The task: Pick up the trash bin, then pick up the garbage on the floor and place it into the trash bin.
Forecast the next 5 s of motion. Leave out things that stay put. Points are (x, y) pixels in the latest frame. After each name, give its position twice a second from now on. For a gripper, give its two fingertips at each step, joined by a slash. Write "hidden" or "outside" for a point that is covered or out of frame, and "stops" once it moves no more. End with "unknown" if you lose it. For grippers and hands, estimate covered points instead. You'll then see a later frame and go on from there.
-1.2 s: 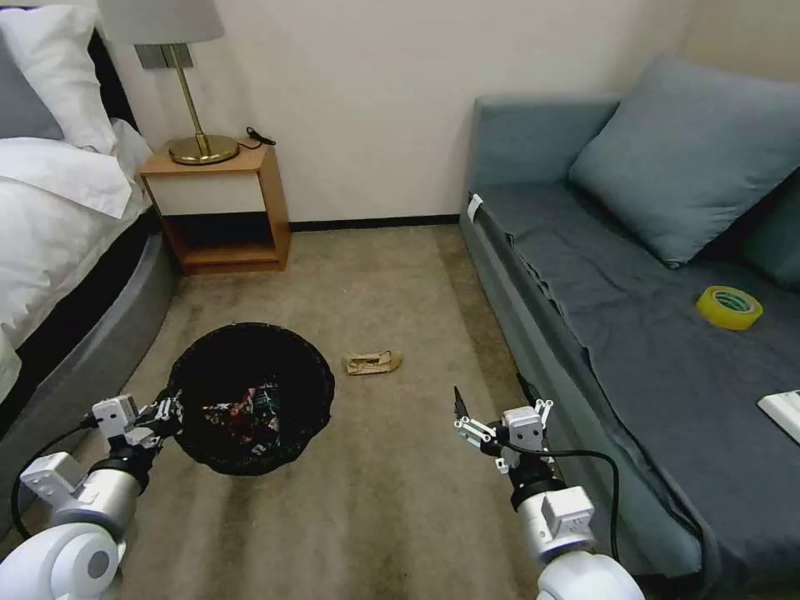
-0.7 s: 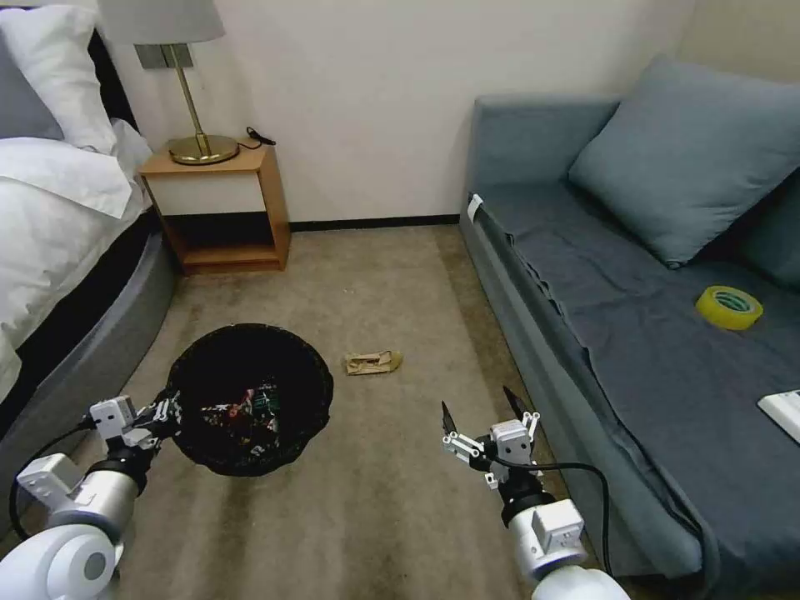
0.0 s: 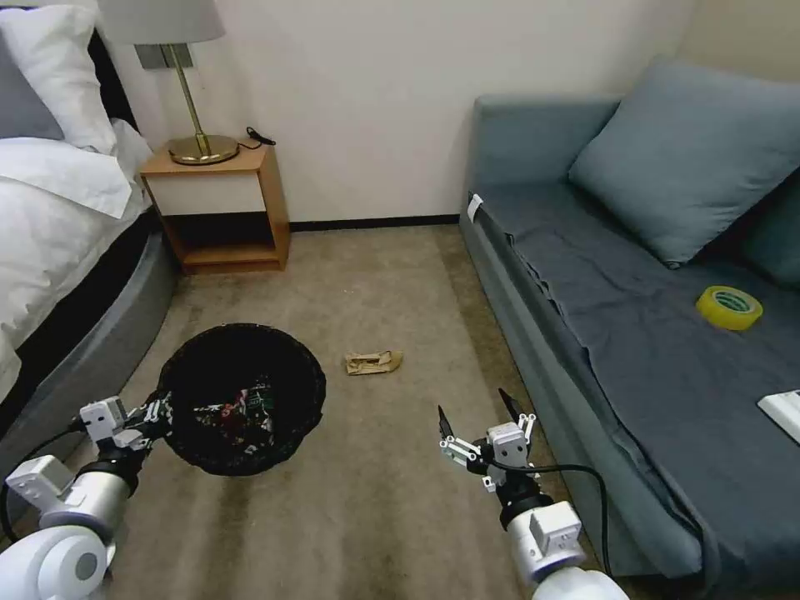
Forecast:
trash bin with black liner: (241, 399) (229, 399) (219, 399) (215, 399) (211, 402) (202, 409) (190, 409) (180, 407) stops
crumpled brown paper bag: (372, 363) (372, 374) (372, 388) (371, 410) (370, 435) (368, 444) stops
robot's left gripper: (170, 387)/(173, 386) (154, 388)/(157, 387) (146, 389)/(150, 387) (143, 389)/(146, 388) (138, 393)/(141, 391) (126, 397)/(130, 396) (116, 402)/(119, 400) (103, 400)/(106, 399) (97, 399)/(100, 397) stops
robot's right gripper: (502, 394)/(442, 411) (498, 395)/(438, 413) (496, 393)/(436, 411) (492, 394)/(433, 413) (472, 395)/(416, 419) (416, 383)/(375, 420) (365, 420)/(347, 466) (356, 427)/(343, 467) (378, 431)/(366, 469) (379, 441)/(370, 465) (375, 452)/(373, 456)

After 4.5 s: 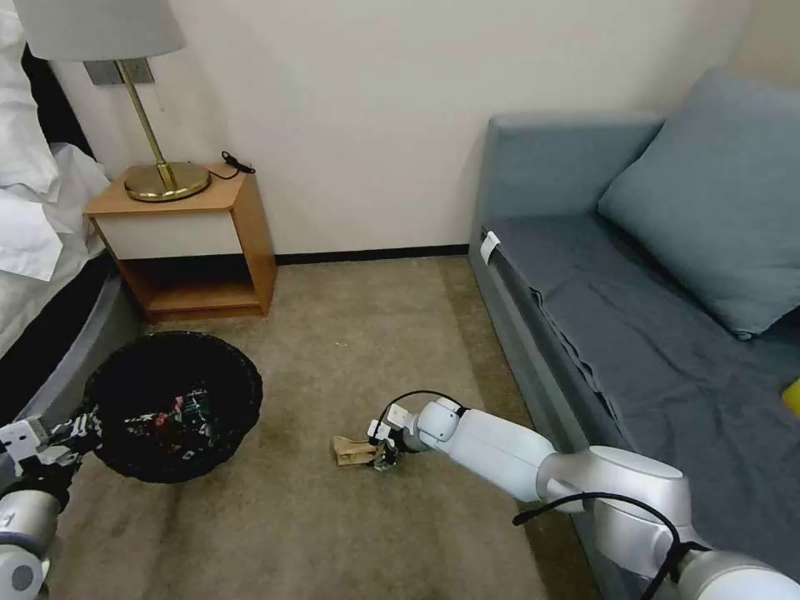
trash bin with black liner: (172, 408) (176, 410) (186, 412) (218, 417) (244, 418) (251, 415) (257, 423) (262, 430) (271, 456) stops
crumpled brown paper bag: (366, 449) (368, 449) (369, 411) (331, 335) (221, 361) (230, 410) (256, 418) (282, 426) (288, 449) stops
robot's left gripper: (95, 400)/(99, 398) (96, 401)/(100, 400) (105, 405)/(108, 403) (145, 408)/(148, 407) (176, 404)/(179, 403) (181, 401)/(184, 400) (184, 400)/(187, 399) (195, 422)/(197, 420) (208, 448)/(210, 446) (192, 457)/(209, 446) (153, 427)/(209, 415)
robot's right gripper: (379, 441)/(370, 465) (375, 452)/(373, 456) (374, 423)/(374, 423) (359, 322)/(359, 322) (232, 383)/(232, 384) (254, 418)/(248, 425) (297, 381)/(267, 413) (409, 313)/(359, 347) (463, 315)/(408, 342) (480, 325)/(424, 349) (526, 331)/(464, 346)

